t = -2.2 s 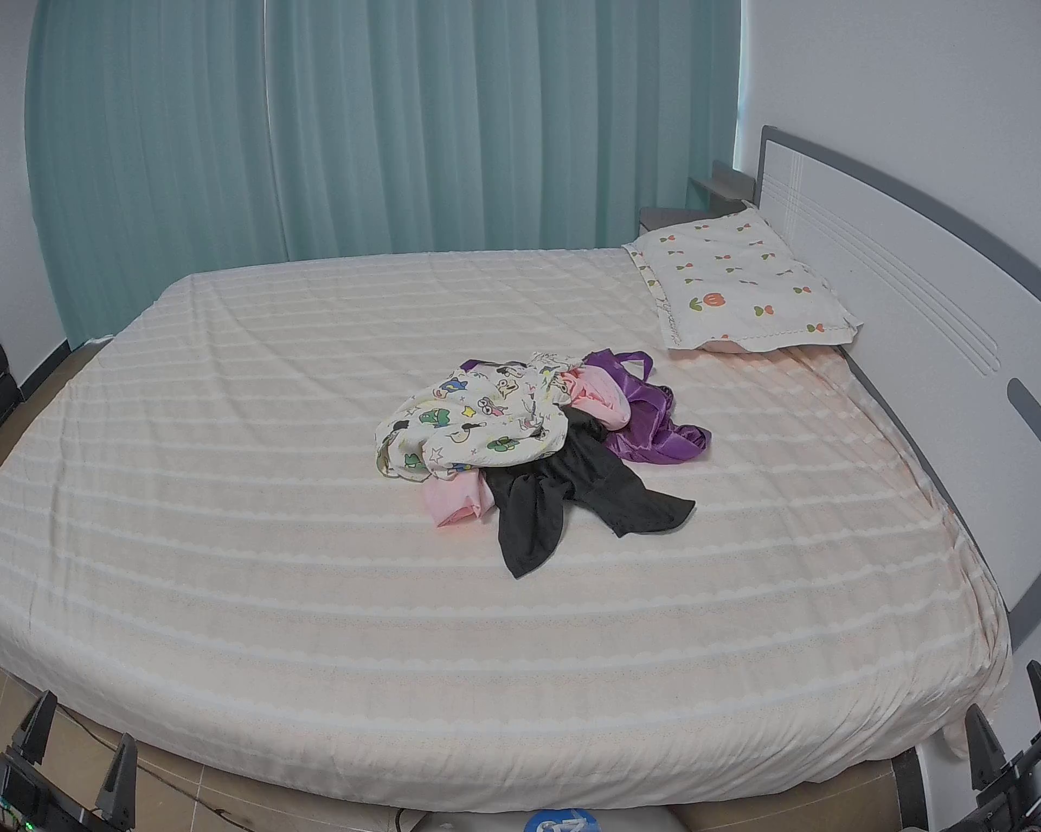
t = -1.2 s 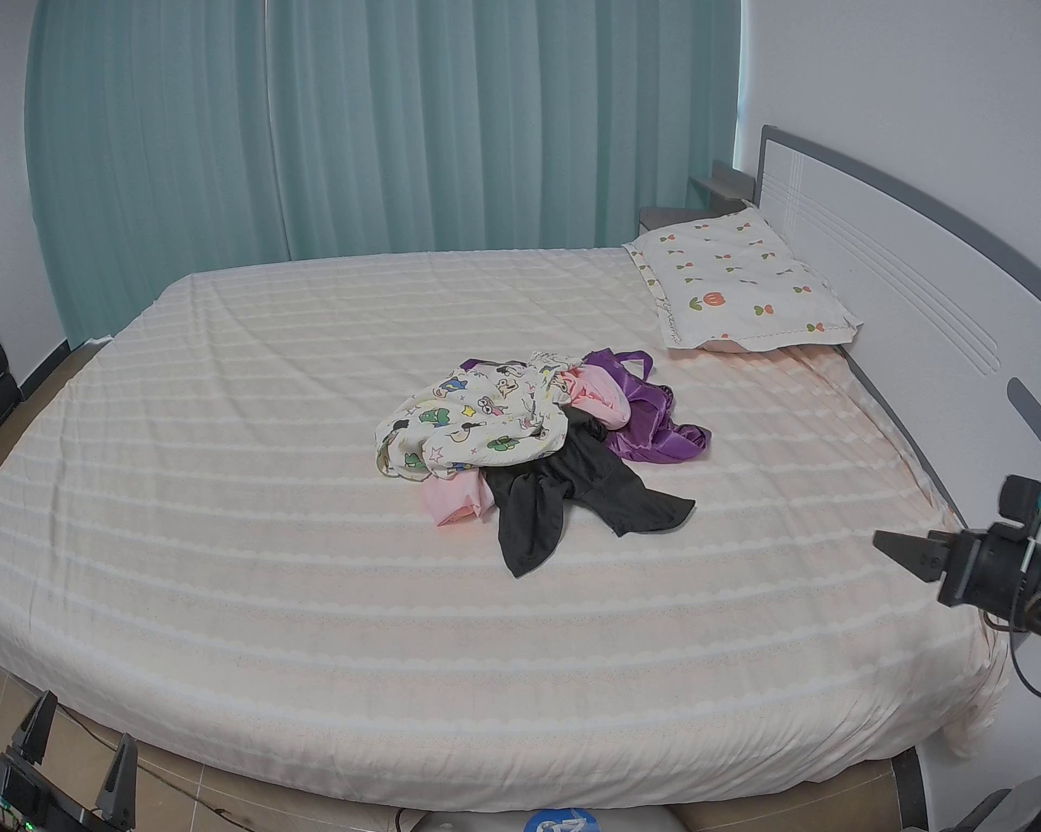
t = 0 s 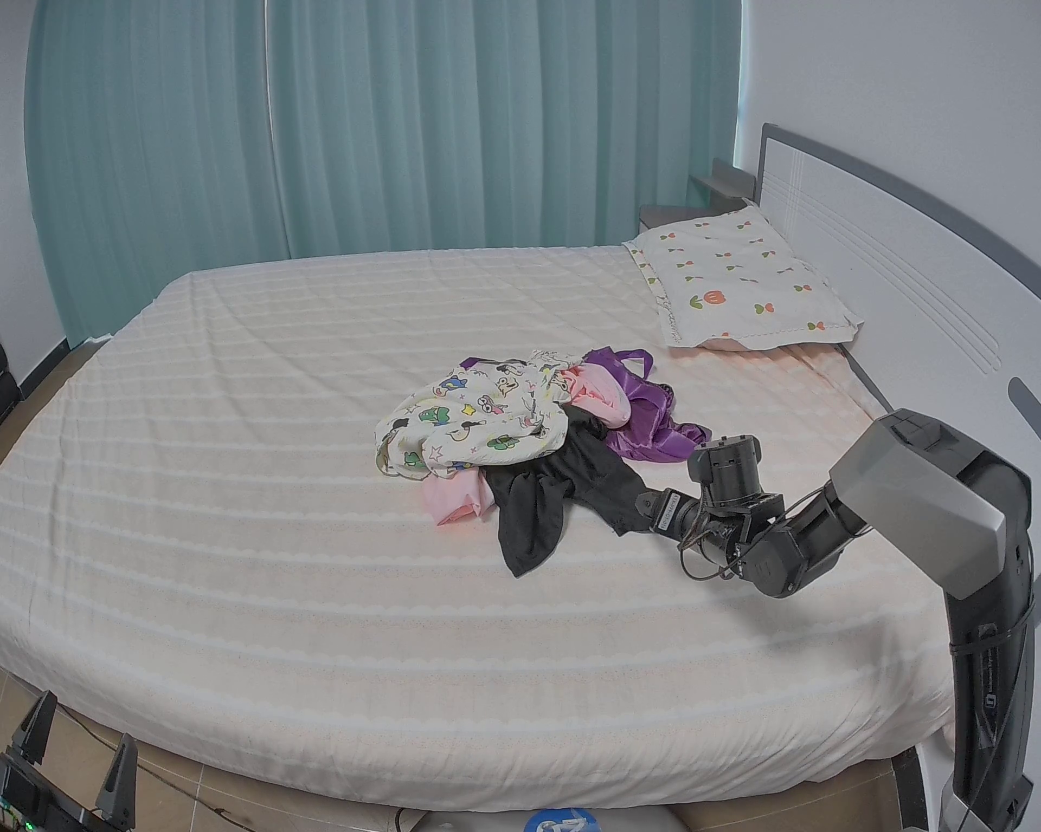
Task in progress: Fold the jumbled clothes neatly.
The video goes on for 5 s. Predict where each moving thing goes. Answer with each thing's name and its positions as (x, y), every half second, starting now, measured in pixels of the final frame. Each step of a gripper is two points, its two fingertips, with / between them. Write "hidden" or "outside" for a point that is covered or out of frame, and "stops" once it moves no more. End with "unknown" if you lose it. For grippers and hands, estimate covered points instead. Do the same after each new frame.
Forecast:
black T-shirt: (566, 476) (566, 476) (566, 476) (571, 483) (593, 501) (615, 520) (621, 525) stops
robot's left gripper: (53, 694)/(128, 737) (53, 694)/(128, 737) (53, 694)/(128, 737) (53, 694)/(128, 737) (53, 694)/(128, 737) (55, 694)/(130, 738) (74, 667)/(148, 728) (178, 628)/(251, 674) (332, 598)/(413, 602) (433, 565)/(509, 552) (465, 552)/(535, 537)
robot's right gripper: (643, 496)/(705, 522) (626, 497)/(685, 521) (627, 494)/(676, 516) (660, 540)/(664, 541) (700, 584)/(703, 586) (746, 624)/(749, 626) (750, 627)/(752, 630) (751, 618)/(753, 620) stops

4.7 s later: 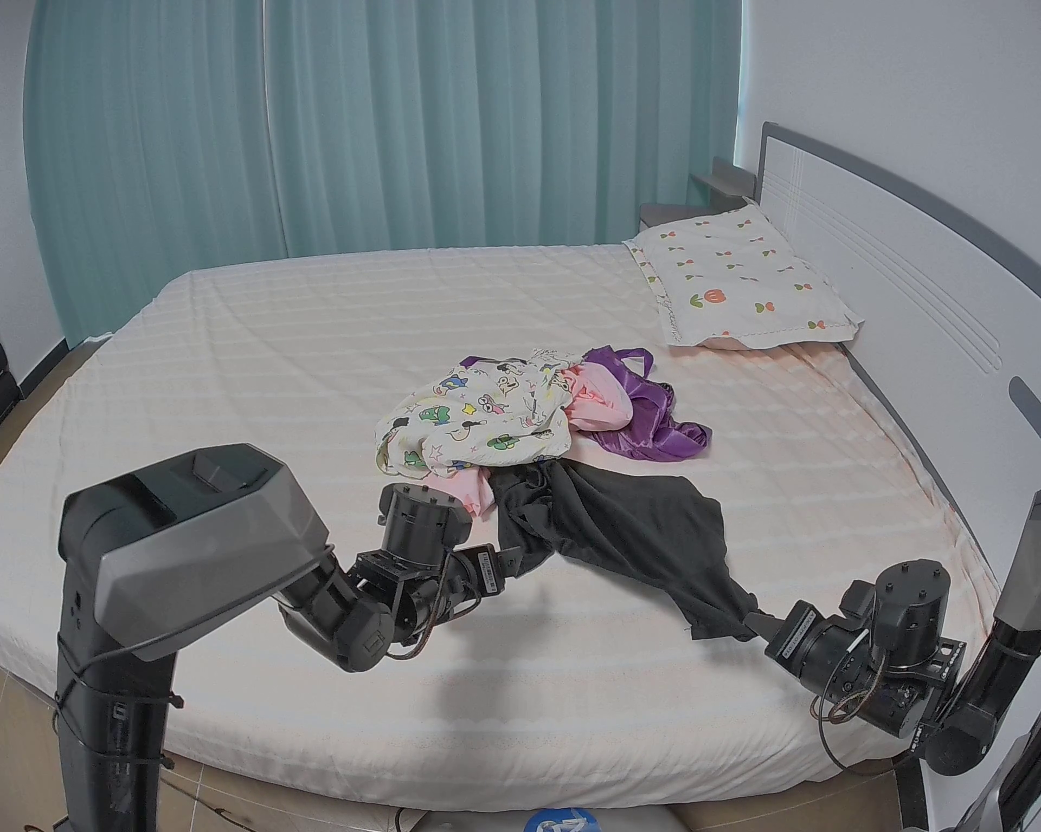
black T-shirt: (621, 525) (621, 525) (621, 525) (620, 525) (608, 522) (573, 553) (561, 588) (562, 579) (565, 572) (582, 572) (600, 573)
robot's left gripper: (445, 566)/(518, 552) (478, 554)/(547, 540) (498, 555)/(537, 548) (494, 567)/(498, 566) (461, 509)/(466, 508) (385, 469)/(390, 467) (397, 544)/(402, 542) (400, 552)/(404, 550) (395, 541)/(399, 539) (388, 538)/(391, 535) (383, 533)/(387, 531)
robot's right gripper: (751, 615)/(754, 618) (749, 615)/(752, 618) (749, 613)/(751, 615) (752, 601)/(754, 603) (746, 536)/(749, 538) (748, 450)/(750, 453) (738, 519)/(741, 521) (734, 531)/(736, 533) (741, 507)/(743, 509) stops

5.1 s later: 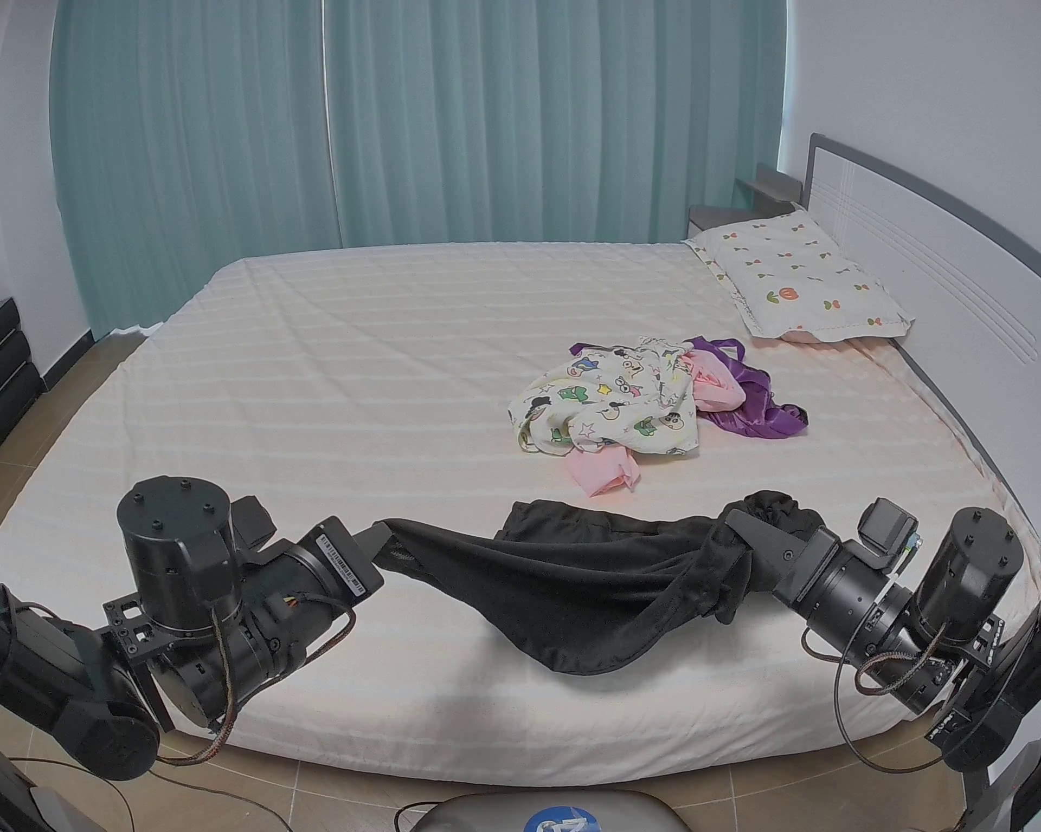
black T-shirt: (603, 574) (610, 577) (616, 583) (617, 584) (617, 564) (624, 525) (580, 539) (556, 585) (554, 616) (550, 634) (550, 650)
robot's left gripper: (382, 534)/(386, 531) (382, 536)/(386, 533) (380, 544)/(384, 541) (378, 558)/(382, 556) (347, 534)/(351, 531) (269, 398)/(271, 392) (291, 336)/(294, 331) (368, 370)/(371, 366) (354, 415)/(357, 411) (338, 463)/(374, 421) (311, 518)/(361, 463)
robot's right gripper: (738, 513)/(740, 515) (738, 513)/(740, 515) (736, 514)/(739, 516) (740, 510)/(743, 512) (804, 482)/(805, 483) (937, 127)/(935, 133) (773, 113)/(774, 118) (694, 262)/(696, 265) (681, 319)/(684, 321) (642, 353)/(687, 385) (675, 435)/(729, 465)

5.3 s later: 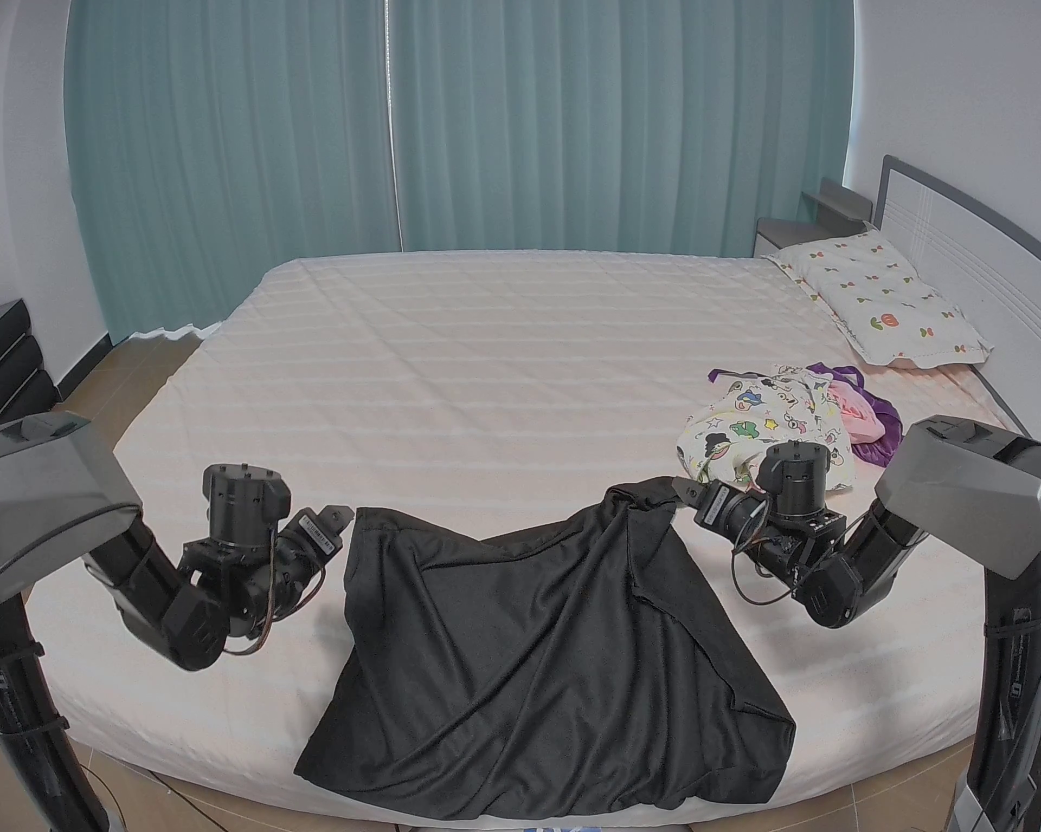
black T-shirt: (550, 660) (550, 630) (550, 627) (550, 652) (550, 654) (556, 654) (562, 653) (564, 652) stops
robot's left gripper: (298, 573)/(348, 519) (306, 624)/(349, 565) (312, 619)/(351, 557) (314, 626)/(353, 566) (314, 629)/(353, 568) (314, 632)/(353, 571) (310, 631)/(348, 571) stops
robot's right gripper: (682, 484)/(740, 511) (650, 516)/(713, 534) (623, 528)/(687, 540) (638, 536)/(673, 543) (672, 531)/(675, 532) (725, 499)/(727, 500) (729, 489)/(778, 511) (729, 502)/(777, 529) (722, 516)/(770, 541) (757, 499)/(760, 501) (756, 482)/(775, 494)

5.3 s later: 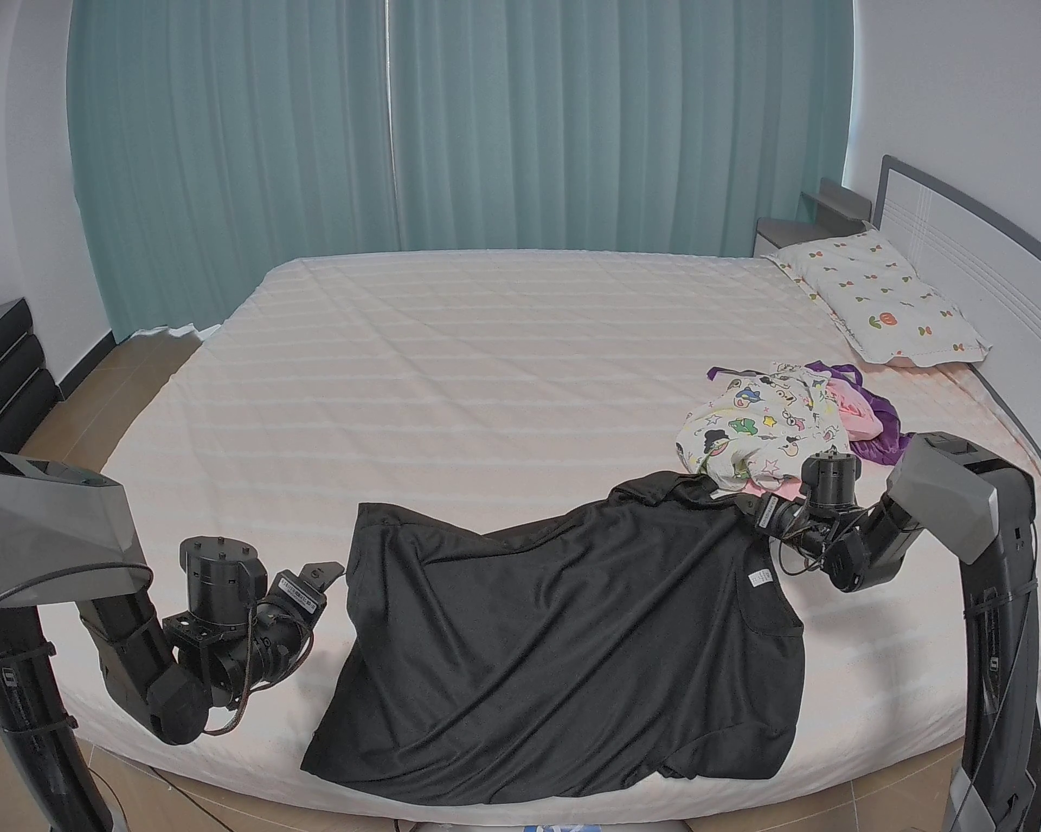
black T-shirt: (568, 643) (568, 643) (567, 617) (566, 585) (566, 574) stops
robot's left gripper: (306, 632)/(341, 569) (305, 637)/(340, 574) (304, 641)/(338, 578) (310, 651)/(347, 589) (316, 683)/(362, 631) (320, 670)/(370, 626) (315, 684)/(369, 645) (320, 662)/(323, 660) (303, 641)/(305, 638) (297, 626)/(300, 624) (293, 619)/(295, 616)
robot's right gripper: (749, 497)/(798, 519) (786, 502)/(832, 539) (789, 550)/(830, 599) (781, 568)/(822, 613) (776, 594)/(821, 635) (770, 600)/(815, 640) (771, 602)/(817, 642) (762, 626)/(810, 661) (756, 621)/(781, 640) (773, 568)/(776, 570) (750, 564)/(799, 596)

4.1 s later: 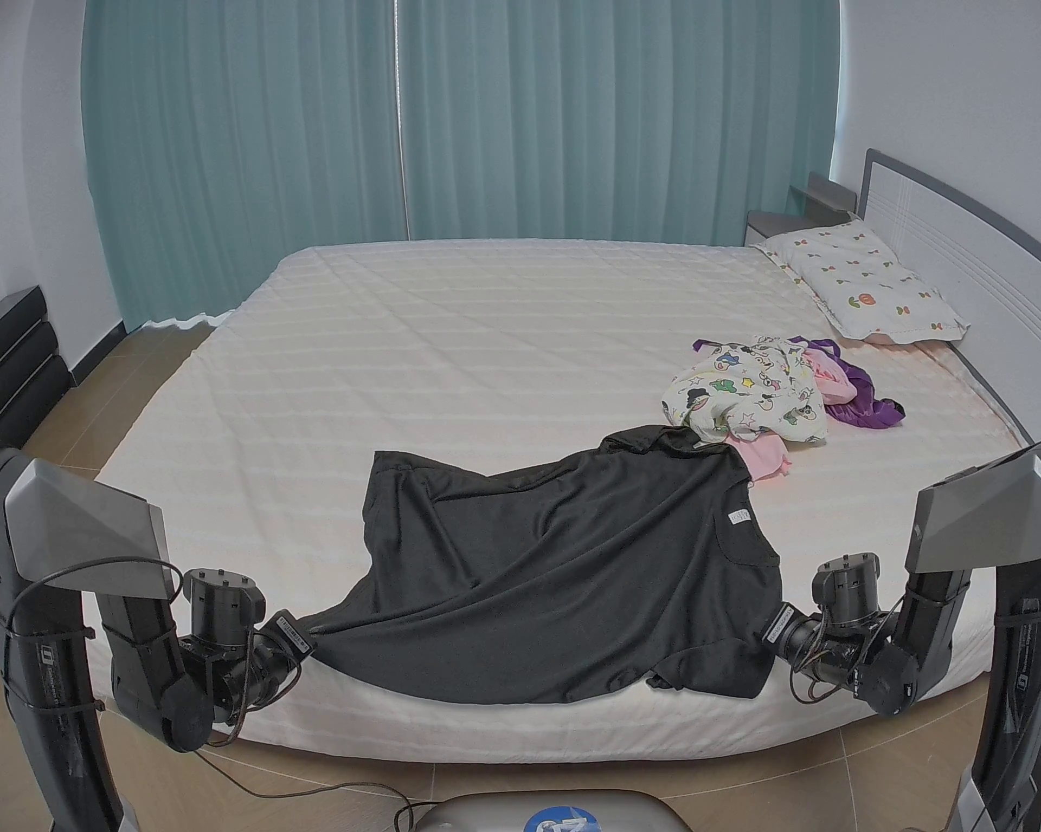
black T-shirt: (564, 570) (564, 569) (564, 568) (564, 565) (560, 556) (556, 546) stops
robot's left gripper: (301, 638)/(304, 636) (295, 623)/(298, 621) (293, 619)/(295, 616) (293, 618)/(295, 615) (290, 615)/(292, 612) (275, 601)/(277, 598) (276, 601)/(278, 598) (278, 603)/(280, 600) stops
robot's right gripper: (763, 623)/(772, 630) (774, 558)/(777, 560) (751, 566)/(800, 597) (739, 579)/(780, 604) (771, 532)/(774, 534) (737, 506)/(776, 535) (778, 519)/(821, 555) (772, 575)/(820, 608) (734, 617)/(790, 640) (728, 628)/(785, 650) (723, 635)/(781, 656)

